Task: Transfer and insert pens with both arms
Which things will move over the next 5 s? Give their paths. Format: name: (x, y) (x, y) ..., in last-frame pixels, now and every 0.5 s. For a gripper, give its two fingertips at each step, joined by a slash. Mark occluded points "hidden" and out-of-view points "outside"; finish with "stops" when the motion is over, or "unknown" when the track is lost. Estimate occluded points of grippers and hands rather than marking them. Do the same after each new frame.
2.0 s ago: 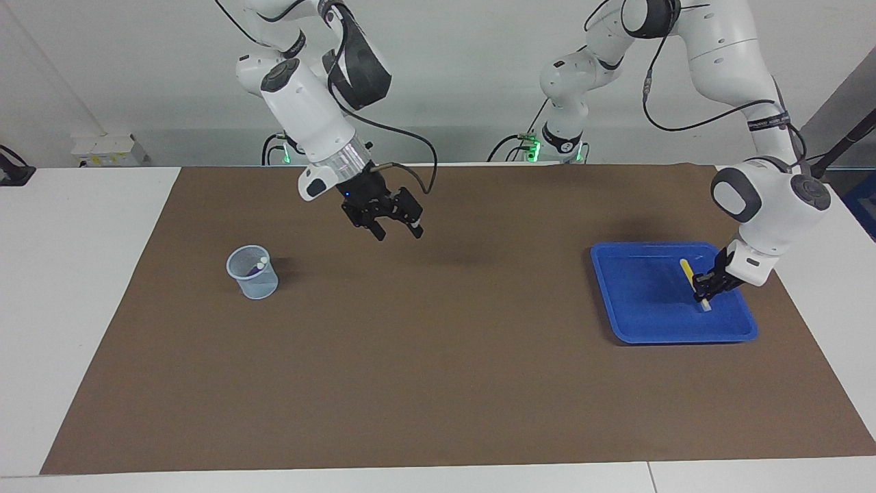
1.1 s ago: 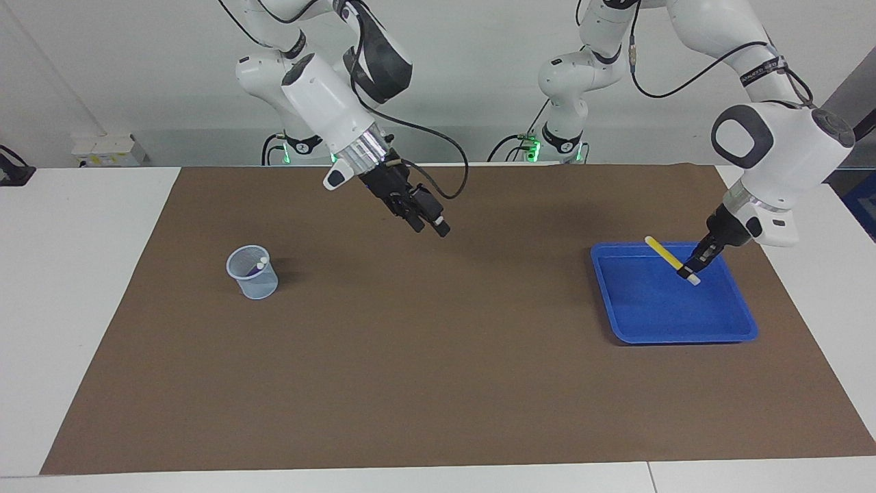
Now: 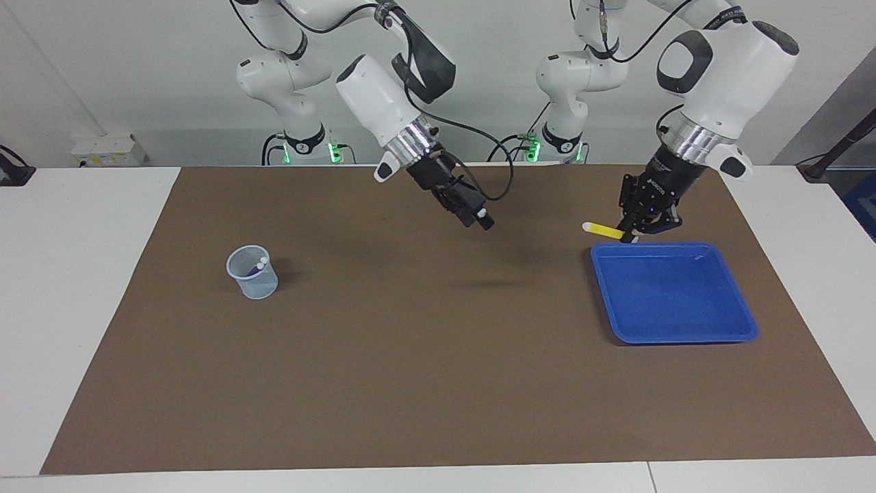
yellow pen: (609, 233) (560, 214) (550, 208) (547, 204) (546, 202) (546, 199) (546, 199) (547, 200) (545, 201) (509, 220) (413, 242)
robot's left gripper: (617, 237)/(611, 230) (577, 221)/(572, 215) (566, 214)/(560, 208) (562, 210)/(557, 204) (563, 207)/(557, 201) (562, 204)/(557, 198) (561, 204)/(556, 197) (563, 202)/(557, 196) (572, 208)/(547, 179) (568, 206)/(561, 176) (613, 198)/(628, 178)
robot's right gripper: (473, 226)/(491, 228) (493, 213)/(511, 210) (514, 198)/(536, 193) (518, 198)/(540, 192) (524, 201)/(541, 195) (529, 201)/(540, 197) (527, 207)/(533, 205) (526, 210)/(532, 208) (526, 210)/(531, 208) (487, 236)/(495, 233) (401, 260)/(409, 256)

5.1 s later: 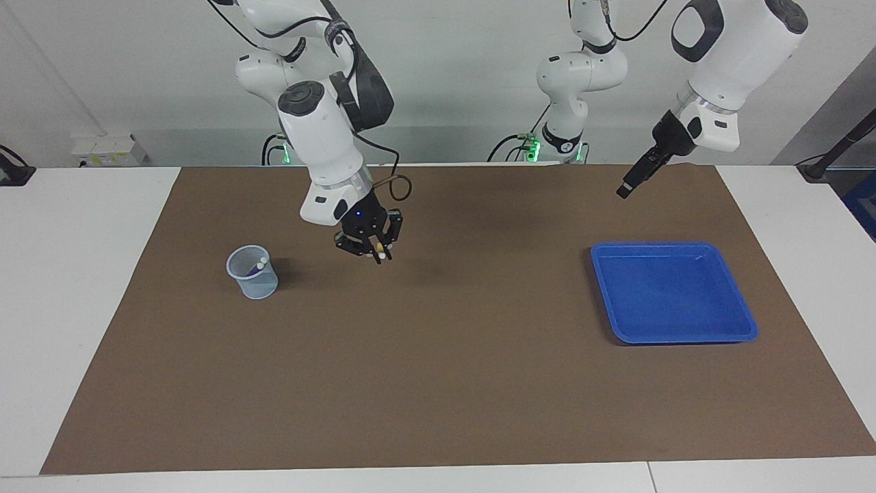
yellow pen: (379, 248) (312, 253) (262, 257) (256, 262) (250, 268) stops
robot's left gripper: (624, 194)/(644, 177) (657, 181)/(691, 175) (672, 176)/(714, 169) (678, 173)/(721, 166) (682, 174)/(726, 167) (668, 182)/(713, 177) (667, 185)/(714, 182) stops
robot's right gripper: (379, 261)/(388, 257) (280, 265)/(288, 260) (267, 263)/(274, 258) (263, 268)/(271, 264) (257, 269)/(269, 261) (237, 272)/(276, 249) (247, 233)/(290, 213) (273, 194)/(315, 176) (270, 193)/(313, 177) (248, 182)/(296, 168) (254, 195)/(300, 185)

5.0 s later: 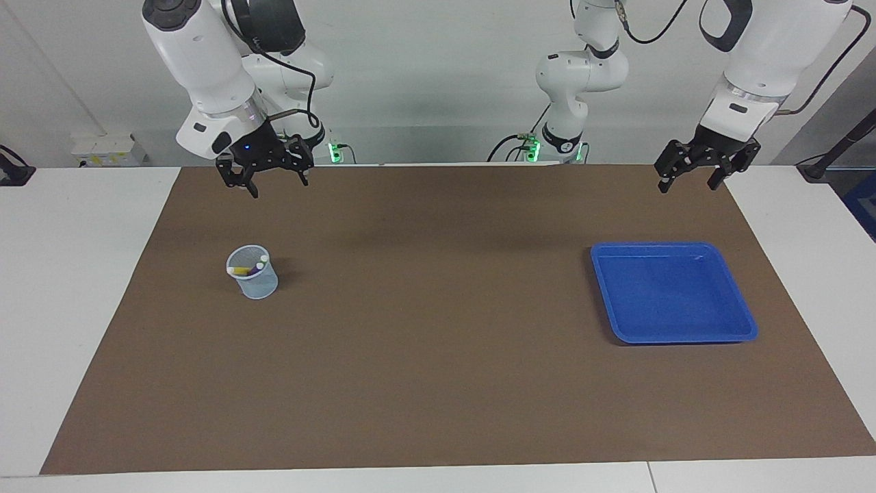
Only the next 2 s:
robot's right gripper: (254, 195)/(300, 185) (246, 198)/(294, 191) (238, 203)/(287, 197) stops

